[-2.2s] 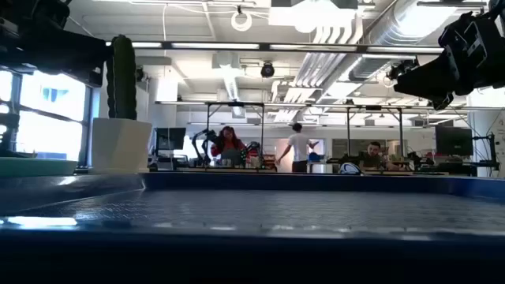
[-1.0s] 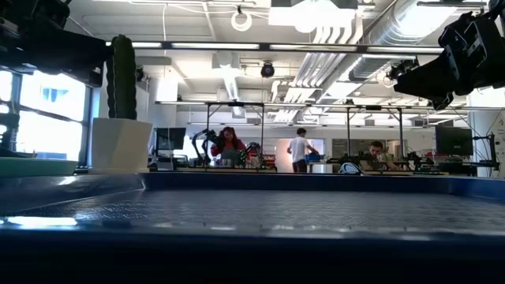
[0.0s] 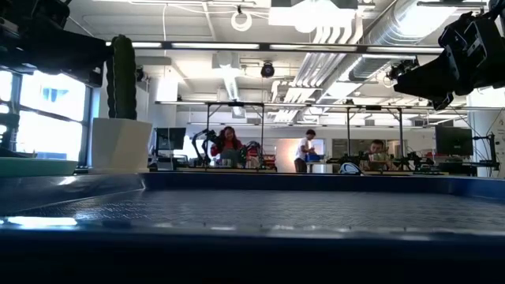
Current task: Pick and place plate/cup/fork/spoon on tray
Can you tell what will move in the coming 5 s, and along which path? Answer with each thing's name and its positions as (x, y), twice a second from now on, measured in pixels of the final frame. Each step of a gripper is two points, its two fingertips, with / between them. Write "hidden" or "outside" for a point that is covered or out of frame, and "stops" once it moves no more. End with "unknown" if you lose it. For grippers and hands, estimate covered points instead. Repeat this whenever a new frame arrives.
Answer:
robot's left gripper: (113, 50)/(106, 46) (113, 50)/(106, 46) (113, 50)/(106, 46) (113, 50)/(106, 45) (113, 50)/(106, 45) (115, 52)/(109, 45) (116, 51)/(109, 44) (116, 43)/(110, 36) stops
robot's right gripper: (397, 83)/(394, 89) (397, 83)/(394, 89) (397, 83)/(394, 89) (395, 76)/(393, 84) (398, 23)/(397, 34) (404, 3)/(405, 13) (397, 14)/(401, 22) (397, 46)/(404, 51) (391, 88)/(400, 91) (388, 122)/(397, 124) (391, 138)/(401, 139)

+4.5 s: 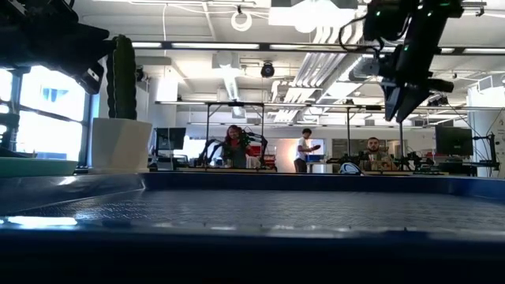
robot's right gripper: (388, 122)/(397, 124) (391, 138)/(401, 139) (396, 156)/(408, 156) (406, 175)/(418, 172) (399, 177)/(411, 175) (403, 189)/(415, 186) (406, 191)/(415, 190) (408, 191)/(411, 190) (406, 186)/(409, 185) (404, 185)/(407, 185) (400, 184)/(403, 184)

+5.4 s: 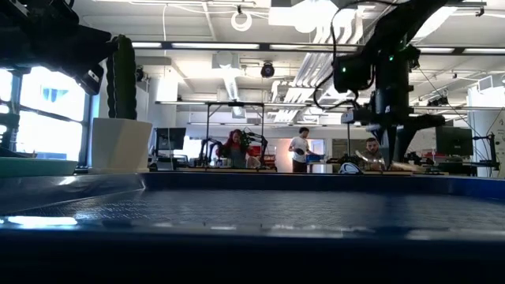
metal spoon with wooden handle: (388, 164) (387, 131) (372, 93) (381, 86) (402, 103) (427, 141) (464, 149) (474, 161) (480, 171) (481, 176) (482, 180)
robot's right gripper: (390, 164)/(393, 164) (384, 132)/(387, 133) (366, 93)/(370, 95) (371, 77)/(375, 79) (393, 104)/(398, 106) (406, 147)/(413, 148) (472, 149)/(481, 150) outside outside outside outside

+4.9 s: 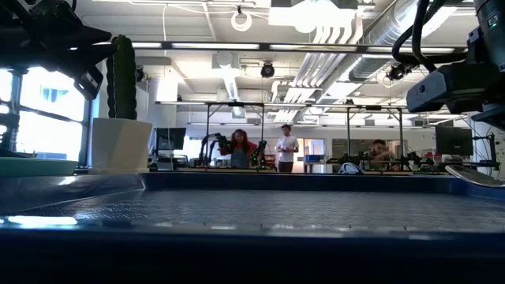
metal spoon with wooden handle: (482, 177) (481, 190) stops
robot's left gripper: (118, 46)/(112, 38) (118, 47)/(112, 38) (118, 46)/(112, 38) (118, 46)/(112, 38) (118, 42)/(112, 34) (111, 11)/(104, 3) outside outside outside (89, 53)/(73, 42) (80, 77)/(62, 67)
robot's right gripper: outside outside outside outside (455, 118)/(488, 120) (408, 93)/(436, 98) (384, 96)/(411, 101) (376, 95)/(403, 100) (376, 95)/(402, 100) (351, 75)/(371, 82) (324, 53)/(340, 61)

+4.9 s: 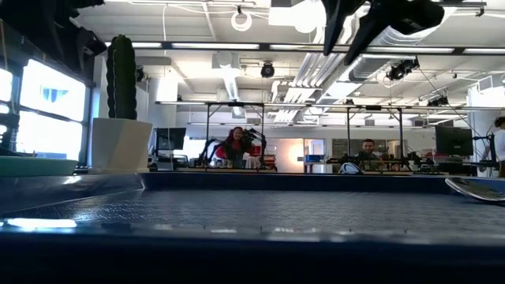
teal plate: (24, 168) (24, 168) (24, 168) (24, 168) (24, 168) (24, 168) (23, 167) (22, 157) (44, 110) (99, 43) (175, 30)
robot's left gripper: (80, 71)/(62, 61) (79, 99)/(62, 91) (70, 118)/(48, 112) (72, 140)/(48, 136) (70, 167)/(45, 166) (60, 180)/(39, 180) (40, 177)/(38, 177) (48, 154)/(47, 154) (77, 111)/(77, 111) (127, 55)/(127, 55) (178, 46)/(178, 46)
robot's right gripper: (329, 55)/(345, 64) (304, 37)/(317, 47) (303, 36)/(315, 47) (303, 36)/(314, 46) (302, 35)/(313, 46) (300, 33)/(310, 44) (298, 34)/(309, 45) (298, 35)/(309, 45) (296, 36)/(307, 46) (293, 43)/(304, 51) (286, 57)/(296, 63)

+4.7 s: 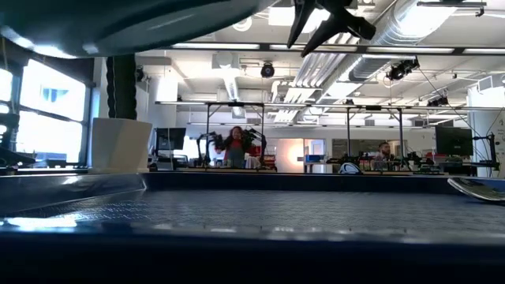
teal plate: (126, 14) (207, 40) (287, 66) (301, 66) (315, 65) (333, 115) (347, 155) (350, 183) stops
robot's left gripper: (151, 46)/(151, 46) (188, 61)/(188, 61) (202, 94)/(202, 94) (206, 96)/(206, 96) (204, 99)/(204, 99) (193, 135)/(193, 135) (187, 151)/(187, 151) (187, 172)/(187, 172) (179, 175)/(183, 174) (175, 177)/(188, 172) (174, 175)/(188, 170)
robot's right gripper: (290, 49)/(301, 56) (283, 61)/(293, 66) (286, 70)/(296, 75) (301, 80)/(309, 84) (313, 85)/(318, 89) (325, 91)/(330, 94) (327, 91)/(332, 94) stops

